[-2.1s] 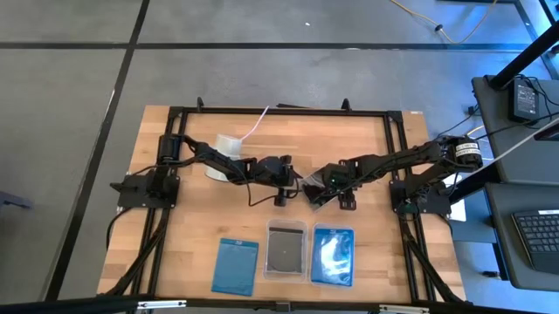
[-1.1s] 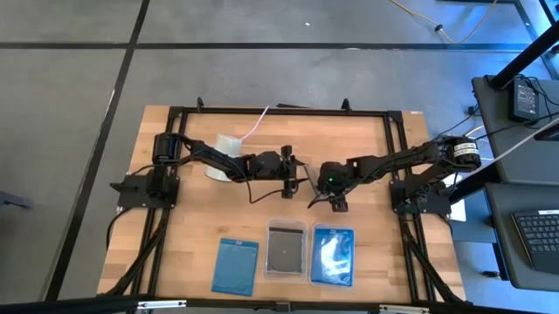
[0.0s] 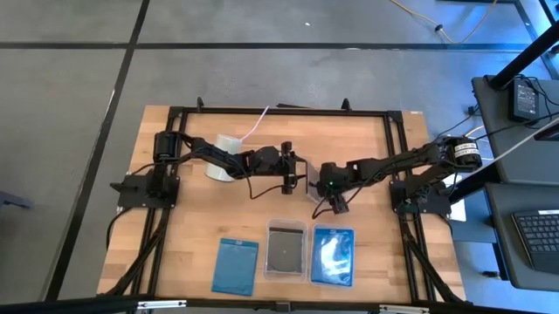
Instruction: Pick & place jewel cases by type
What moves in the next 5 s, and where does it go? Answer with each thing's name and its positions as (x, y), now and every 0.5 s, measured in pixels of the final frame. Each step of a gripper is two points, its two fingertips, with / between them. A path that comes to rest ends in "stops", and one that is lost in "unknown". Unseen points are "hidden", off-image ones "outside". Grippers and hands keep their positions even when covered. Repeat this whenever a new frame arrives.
black CD jewel case: (313, 182) (312, 186) (310, 189) (309, 194) (309, 200) (308, 199) (308, 197) (310, 193) (304, 195) (290, 215) (281, 234)
robot's left gripper: (309, 163)/(309, 175) (310, 168)/(309, 179) (308, 171)/(308, 182) (307, 179)/(305, 190) (301, 192)/(299, 198) (299, 197)/(298, 198) (299, 195)/(298, 197) (300, 189)/(300, 190) (292, 186)/(292, 187) (276, 221)/(276, 222) (268, 236)/(268, 236)
robot's right gripper: (324, 199)/(321, 187) (316, 190)/(314, 178) (312, 189)/(309, 177) (308, 191)/(304, 180) (310, 188)/(306, 177) (311, 187)/(308, 175) (317, 174)/(316, 161) (322, 162)/(326, 149) stops

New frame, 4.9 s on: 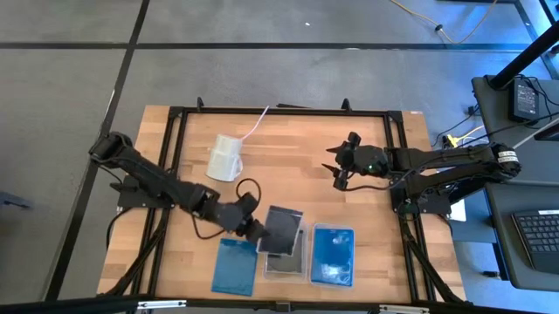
black CD jewel case: (280, 231) (283, 248) (285, 249) stops
blue Blu-ray case: (235, 267) (235, 267) (235, 267) (235, 267) (235, 267) (235, 267) (235, 267) (237, 260) (249, 226) (257, 205) (259, 201)
robot's left gripper: (269, 233)/(269, 234) (272, 250)/(273, 250) (275, 250)/(276, 251) (275, 250)/(276, 251) (269, 261)/(274, 264) (243, 285)/(249, 290) (234, 261)/(241, 267) (232, 244)/(238, 249) (248, 209)/(251, 212) (262, 180)/(264, 181) (263, 184)/(265, 186)
robot's right gripper: (322, 164)/(326, 152) (322, 165)/(326, 152) (324, 166)/(328, 153) (324, 166)/(328, 153) (324, 166)/(328, 153) (325, 166)/(329, 154) (323, 168)/(327, 155) (318, 168)/(322, 156) (318, 163)/(323, 151) (315, 163)/(319, 152) (300, 179)/(302, 169)

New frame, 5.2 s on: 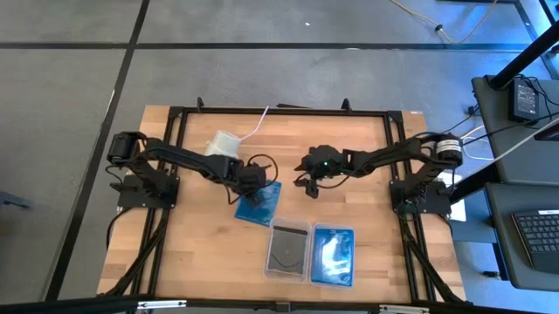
blue Blu-ray case: (259, 201) (259, 201) (259, 201) (259, 201) (269, 197) (272, 191) (273, 190) (274, 186) (282, 182) (264, 184) (259, 185)
robot's left gripper: (254, 190)/(255, 192) (243, 200)/(244, 201) (236, 202)/(242, 210) (236, 206)/(244, 212) (249, 205)/(257, 210) (257, 196)/(265, 200) (259, 195)/(266, 198) (261, 187)/(268, 191) (276, 179)/(282, 182) (270, 181)/(274, 184) (256, 197)/(259, 199)
robot's right gripper: (293, 182)/(295, 171) (287, 189)/(287, 177) (285, 193)/(285, 181) (287, 197)/(285, 185) (290, 201)/(288, 190) (292, 199)/(291, 188) (294, 198)/(293, 187) (295, 198)/(294, 187) (293, 198)/(293, 186) (288, 194)/(288, 182) (287, 194)/(287, 183)

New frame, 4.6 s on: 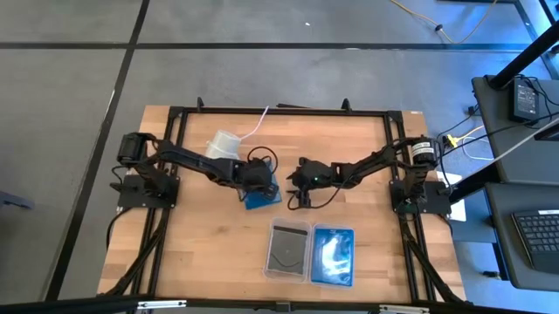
blue Blu-ray case: (259, 185) (259, 185) (259, 185) (261, 184) (263, 182) (266, 183) (267, 190) (265, 210) (266, 208) (270, 203) (272, 197)
white plastic appliance with cord: (221, 154) (221, 154) (221, 154) (223, 153) (225, 152) (226, 151) (226, 151) (227, 150) (228, 149) (229, 145) (230, 142)
robot's left gripper: (265, 183)/(269, 186) (248, 198)/(251, 200) (239, 197)/(241, 198) (242, 193)/(244, 194) (249, 189)/(250, 191) (249, 189)/(250, 190) (249, 188)/(250, 190) (253, 185)/(254, 187) (253, 186)/(254, 188) (255, 185)/(256, 187) (259, 190)/(260, 192)
robot's right gripper: (286, 192)/(286, 181) (287, 195)/(287, 183) (287, 195)/(287, 183) (286, 185)/(290, 177) (280, 188)/(285, 182) (277, 191)/(280, 187) (282, 202)/(283, 197) (270, 207)/(268, 199) (278, 201)/(278, 191) (288, 194)/(289, 185) (289, 191)/(291, 183)

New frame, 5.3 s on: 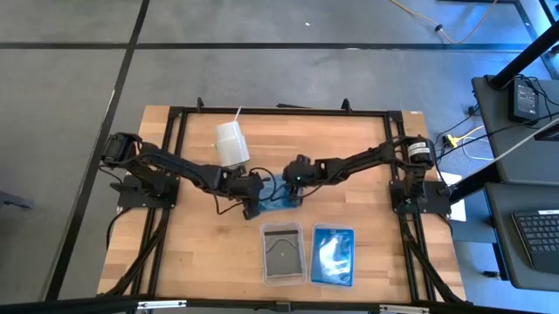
blue Blu-ray case: (273, 193) (272, 188) (273, 186) (274, 186) (274, 186) (274, 186) (273, 189) (272, 192) (274, 188) (276, 185) (282, 179)
robot's left gripper: (258, 191)/(260, 199) (249, 196)/(253, 209) (247, 192)/(250, 206) (255, 193)/(257, 207) (258, 190)/(257, 203) (257, 192)/(258, 204) (258, 188)/(258, 199) (259, 184)/(259, 193) (259, 192)/(259, 194) (262, 194)/(262, 194) (273, 182)/(273, 183)
robot's right gripper: (290, 186)/(292, 178) (285, 182)/(289, 176) (285, 174)/(288, 167) (288, 161)/(292, 154) (281, 163)/(283, 156) (277, 173)/(279, 166) (275, 180)/(277, 173) (275, 182)/(276, 175) (276, 174)/(277, 166) (293, 151)/(296, 142) (308, 159)/(311, 149)

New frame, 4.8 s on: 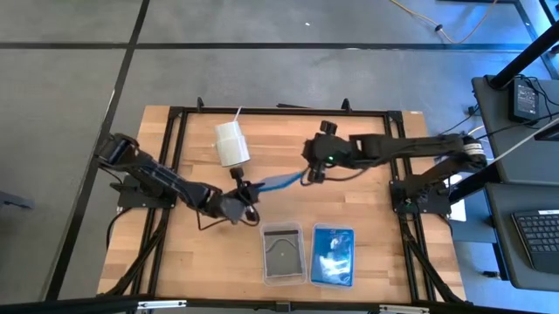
blue Blu-ray case: (278, 182) (289, 174) (296, 170) (297, 173) (295, 172) (292, 176) (291, 182) (292, 182) (292, 179) (291, 178) (286, 180)
robot's left gripper: (265, 184)/(265, 184) (280, 180)/(280, 180) (289, 182)/(289, 182) (289, 182)/(289, 182) (289, 182)/(289, 182) (287, 183)/(287, 183) (286, 189)/(286, 189) (286, 189)/(286, 189) (287, 188)/(287, 188) (288, 185)/(287, 192) (288, 191)/(285, 204)
robot's right gripper: (302, 154)/(305, 144) (334, 152)/(338, 142) (340, 179)/(345, 171) (327, 188)/(333, 176) (318, 196)/(323, 177) (306, 201)/(311, 181) (303, 205)/(305, 189) (304, 199)/(305, 192) (304, 196)/(305, 194) (305, 193)/(305, 191) (305, 191)/(305, 189)

